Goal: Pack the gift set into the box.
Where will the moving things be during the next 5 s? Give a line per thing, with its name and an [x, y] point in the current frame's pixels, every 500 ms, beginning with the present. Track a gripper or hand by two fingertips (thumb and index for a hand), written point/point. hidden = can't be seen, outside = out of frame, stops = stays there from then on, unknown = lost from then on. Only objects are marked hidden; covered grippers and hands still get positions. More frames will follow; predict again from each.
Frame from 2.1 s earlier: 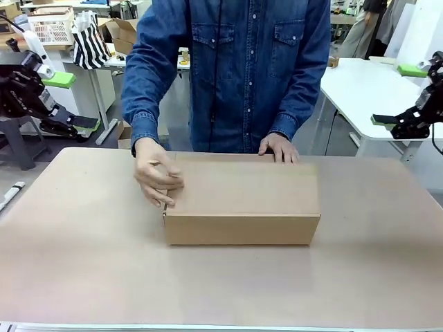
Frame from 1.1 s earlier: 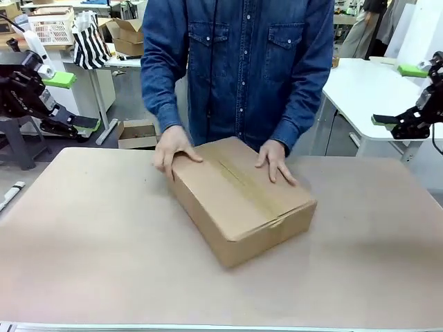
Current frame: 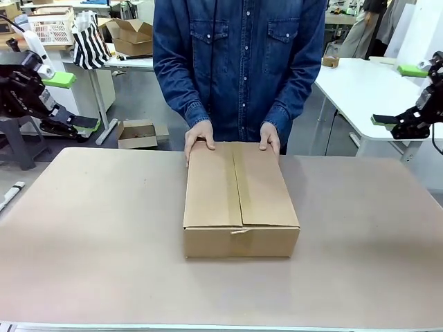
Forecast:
robot's left gripper: [72, 84]/[95, 123] [72, 84]/[95, 123] [72, 84]/[95, 123] [73, 85]/[97, 124] [141, 139]/[154, 140] [184, 135]/[183, 116] [195, 143]/[194, 118] [207, 141]/[205, 115] [205, 170]/[203, 146] [208, 188]/[207, 164] [209, 186]/[208, 163]
robot's right gripper: [374, 118]/[397, 71] [374, 118]/[397, 71] [374, 118]/[397, 71] [373, 119]/[396, 72] [308, 122]/[323, 99] [286, 124]/[293, 137] [278, 133]/[288, 151] [265, 159]/[274, 179] [261, 161]/[268, 180] [260, 162]/[265, 181] [259, 162]/[263, 180]

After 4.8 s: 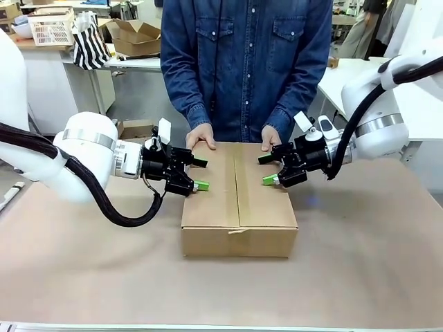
roll of brown packing tape: [331, 62] [331, 62] [331, 62] [331, 62] [334, 63] [327, 68] [294, 77] [262, 85] [246, 90] [250, 84] [248, 96]
hand on the left: [215, 148]/[189, 161] [214, 147]/[189, 161] [247, 136]/[241, 141] [279, 135]/[273, 139] [307, 125]/[302, 129] [309, 107]/[306, 112] [280, 97]/[282, 102] [252, 88]/[257, 92] [235, 88]/[237, 95] [235, 90]/[230, 102] [243, 118]/[234, 130]
hand on the right: [264, 150]/[279, 158] [265, 149]/[279, 158] [280, 133]/[276, 143] [313, 85]/[314, 89] [334, 57]/[340, 58] [324, 57]/[332, 63] [293, 58]/[298, 70] [263, 58]/[264, 77] [250, 81]/[251, 90] [248, 72]/[254, 86] [248, 87]/[254, 99]

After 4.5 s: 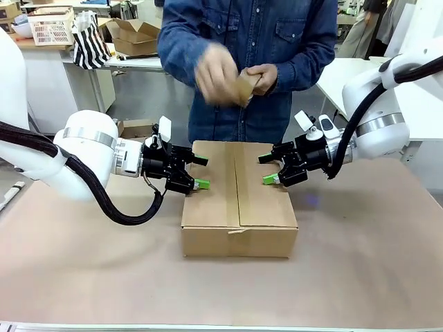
roll of brown packing tape: [250, 84] [248, 96] [246, 107] [244, 116] [243, 117] [260, 126] [275, 140] hidden hidden hidden hidden
hand on the left: [235, 90]/[230, 102] [243, 118]/[234, 130] [251, 146]/[237, 158] [255, 162]/[239, 173] [245, 127]/[235, 136] [237, 135]/[236, 139] [229, 143]/[236, 140] [205, 142]/[199, 152] outside outside outside
hand on the right: [248, 72]/[254, 86] [248, 87]/[254, 99] [248, 103]/[254, 112] [247, 114]/[253, 123] [241, 111]/[251, 122] [257, 124]/[269, 131] [273, 142]/[284, 143] [269, 151]/[276, 158] [269, 151]/[276, 159] [272, 152]/[278, 160] outside

